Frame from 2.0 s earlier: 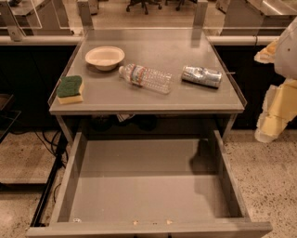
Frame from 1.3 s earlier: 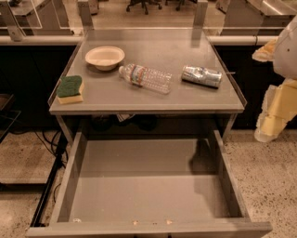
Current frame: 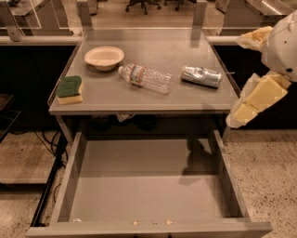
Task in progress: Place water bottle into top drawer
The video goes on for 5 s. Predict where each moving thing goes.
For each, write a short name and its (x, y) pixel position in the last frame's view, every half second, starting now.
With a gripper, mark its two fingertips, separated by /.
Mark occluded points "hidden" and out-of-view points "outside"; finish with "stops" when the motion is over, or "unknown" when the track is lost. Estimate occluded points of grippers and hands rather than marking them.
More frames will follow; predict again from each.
robot gripper with yellow fingers: (231, 123)/(238, 41) (224, 117)/(231, 39) (207, 100)/(216, 32) (186, 89)/(200, 33) (171, 88)/(184, 34) (152, 88)/(164, 38) (141, 89)/(155, 45) (136, 94)/(152, 51) (135, 100)/(152, 58) (137, 102)/(154, 61) (141, 99)/(156, 59)

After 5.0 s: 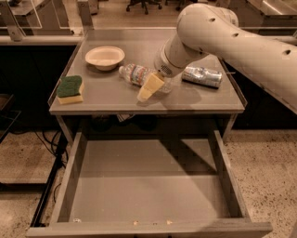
clear plastic water bottle: (146, 79) (146, 79) (146, 79) (146, 79) (146, 79) (146, 79) (146, 79) (146, 78) (145, 77) (146, 72) (153, 65)
robot gripper with yellow fingers: (141, 99)/(156, 59) (142, 95)/(160, 54) (143, 94)/(161, 52) (144, 94)/(161, 52) (144, 96)/(160, 55) (144, 99)/(159, 60) (145, 93)/(154, 68) (145, 89)/(152, 70) (145, 88)/(152, 70) (146, 83)/(153, 64) (154, 76)/(161, 55)

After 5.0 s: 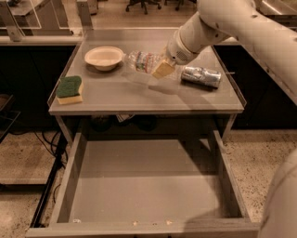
clear plastic water bottle: (153, 65) (162, 64) (176, 70) (174, 72) (171, 73) (166, 88) (161, 104) (163, 107) (166, 118) (165, 126) (159, 134)
robot gripper with yellow fingers: (154, 76)/(161, 55) (164, 77)/(172, 53) (178, 85)/(187, 57) (176, 86)/(185, 58) (173, 87)/(181, 60) (168, 101)/(176, 77) (163, 115)/(171, 93) (164, 119)/(172, 97) (168, 132)/(176, 107) (167, 140)/(175, 114) (161, 148)/(169, 123)

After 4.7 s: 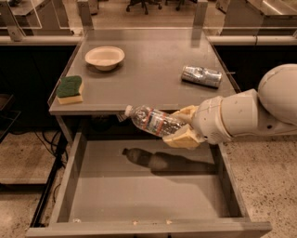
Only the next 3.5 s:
clear plastic water bottle: (162, 126) (157, 138) (153, 145) (151, 150) (154, 159) (156, 166) stops
robot gripper with yellow fingers: (164, 141)/(173, 115) (159, 151)/(167, 128) (156, 158)/(163, 135) (154, 163)/(160, 140) (156, 170)/(162, 149) (158, 177)/(164, 158) stops

